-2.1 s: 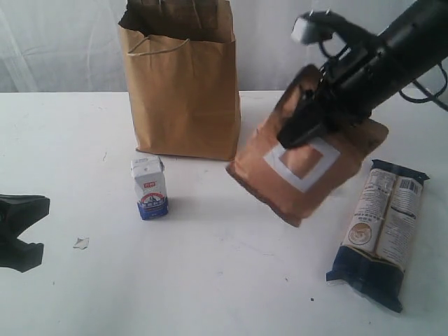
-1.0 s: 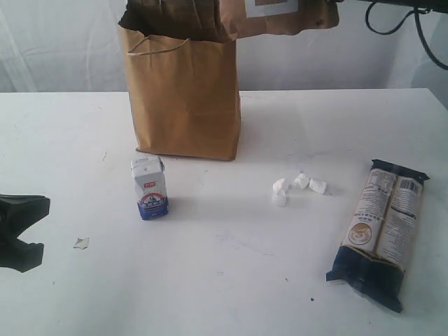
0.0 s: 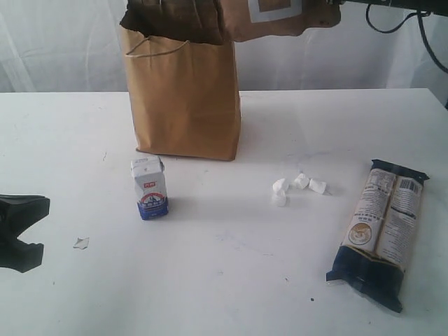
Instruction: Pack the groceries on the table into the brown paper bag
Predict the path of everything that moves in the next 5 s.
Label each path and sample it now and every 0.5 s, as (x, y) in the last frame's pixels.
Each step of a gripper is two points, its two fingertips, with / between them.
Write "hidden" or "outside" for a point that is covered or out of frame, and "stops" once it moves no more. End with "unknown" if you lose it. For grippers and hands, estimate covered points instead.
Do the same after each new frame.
brown pouch with white square label: (275, 0) (273, 0) (273, 55) (295, 19) (315, 113) (212, 189) (191, 198) (178, 186) (172, 178) (165, 171) (129, 131)
robot's left gripper: (43, 204)/(46, 205) (25, 187)/(30, 188) outside/(65, 147) (22, 138)/(88, 160) (80, 151)/(130, 179) (136, 168)/(163, 224) (128, 172)/(158, 232) (151, 193)/(170, 254) (153, 191)/(168, 230) (144, 184)/(163, 218) (125, 189)/(149, 220)
robot's right gripper: outside outside (265, 37)/(275, 35) outside (279, 122)/(290, 113) (194, 187)/(202, 166) (170, 204)/(177, 179) (154, 187)/(164, 162) (148, 178)/(158, 154) (146, 148)/(167, 121) (137, 107)/(179, 81)

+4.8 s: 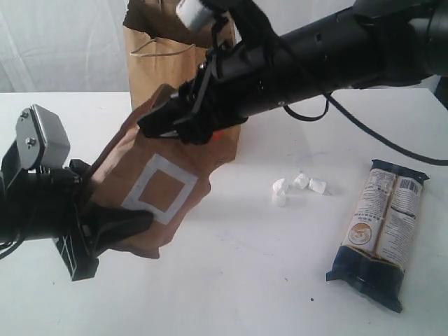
brown pouch with white square label: (160, 171) (82, 69) hidden hidden (171, 0) (170, 23) (171, 31) stops
robot's left gripper: (132, 185)/(154, 217) (84, 137)/(118, 160) outside outside outside outside outside outside outside outside outside
robot's right gripper: (143, 126)/(172, 103) (239, 78)/(280, 28) (375, 130)/(376, 129) (365, 202)/(365, 201) (346, 197)/(346, 197) (342, 198)/(343, 198) (342, 198)/(342, 198) (340, 199)/(340, 199) (340, 199)/(340, 199) (336, 194)/(337, 194) (334, 191)/(334, 191)

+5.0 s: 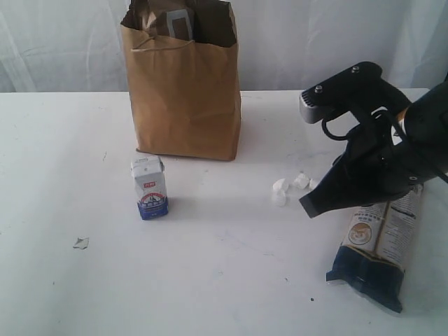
small white and blue milk carton: (150, 188) (150, 188) (150, 188) (150, 188) (150, 188) (138, 171) (80, 87) (21, 3) hidden hidden hidden
robot's left gripper: outside outside (60, 141)/(80, 142) (80, 133)/(118, 162) (127, 166)/(148, 210) (157, 168)/(173, 208) (147, 149)/(159, 169) outside outside outside outside/(185, 4)
robot's right gripper: (334, 191)/(334, 191) (344, 171)/(344, 171) (357, 160)/(357, 160) (354, 165)/(354, 165) (358, 171)/(359, 171) (357, 170)/(358, 170) (354, 173)/(355, 173) (353, 173)/(353, 172) (350, 170)/(350, 170) (347, 173)/(347, 173) (347, 173)/(347, 173)

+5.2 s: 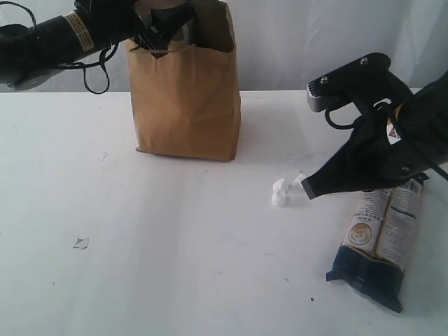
dark blue spaghetti packet: (380, 231) (380, 231) (380, 231) (380, 231) (380, 231) (380, 231) (380, 231) (384, 230) (391, 232) (405, 167) (402, 134)
robot's left gripper: outside/(192, 5) outside outside outside outside (8, 181)/(10, 181) (21, 172)/(23, 172) (37, 177)/(39, 176) (10, 186)/(13, 185) (9, 175)/(12, 175) (9, 177)/(12, 177)
robot's right gripper: (344, 175)/(345, 174) (343, 174)/(343, 174) outside (415, 223)/(447, 224) (362, 192)/(425, 204) (352, 222)/(412, 242) (367, 222)/(391, 231) (368, 218)/(388, 221) (384, 232)/(397, 234) (405, 163)/(411, 171) (406, 124)/(410, 133)

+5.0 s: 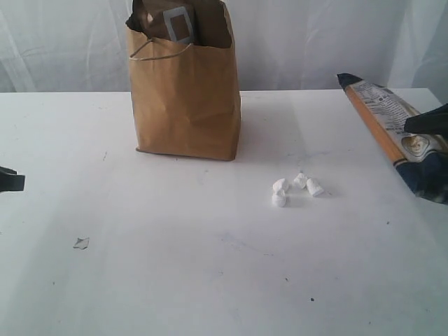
dark blue spaghetti packet: (402, 134) (406, 59) (394, 15) (348, 0) (315, 0) (311, 0) (302, 8) (292, 20) (282, 33) (272, 47) (262, 58)
robot's left gripper: (9, 177)/(12, 177) (12, 180)/(14, 180) (12, 180)/(15, 180) (37, 174)/(40, 174) (40, 64)/(65, 42) (91, 35)/(121, 27) (158, 16)/(186, 4) (211, 5)/outside outside outside outside
robot's right gripper: (406, 124)/(410, 133) (426, 46)/(428, 58) outside outside outside outside outside outside (265, 8)/(269, 11) (258, 26)/(262, 27) (254, 33)/(263, 33)

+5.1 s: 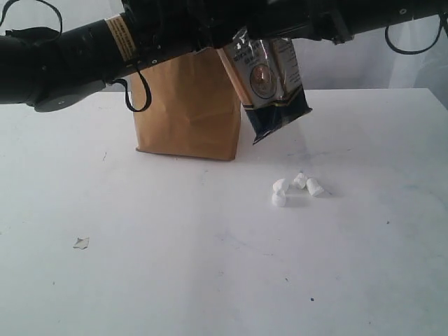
dark blue spaghetti packet: (260, 60) (256, 66) (218, 43) (183, 6) (153, 0) (152, 0) (159, 0) (166, 0) (171, 0) stops
robot's right gripper: (247, 29)/(265, 30) (250, 36)/(272, 34) (303, 61)/(329, 41) (407, 85)/(407, 85) (403, 150)/(403, 150) (404, 205)/(404, 205) (402, 218)/(402, 218) (403, 230)/(403, 230) (399, 231)/(399, 231) (395, 230)/(395, 230) (388, 230)/(388, 230)

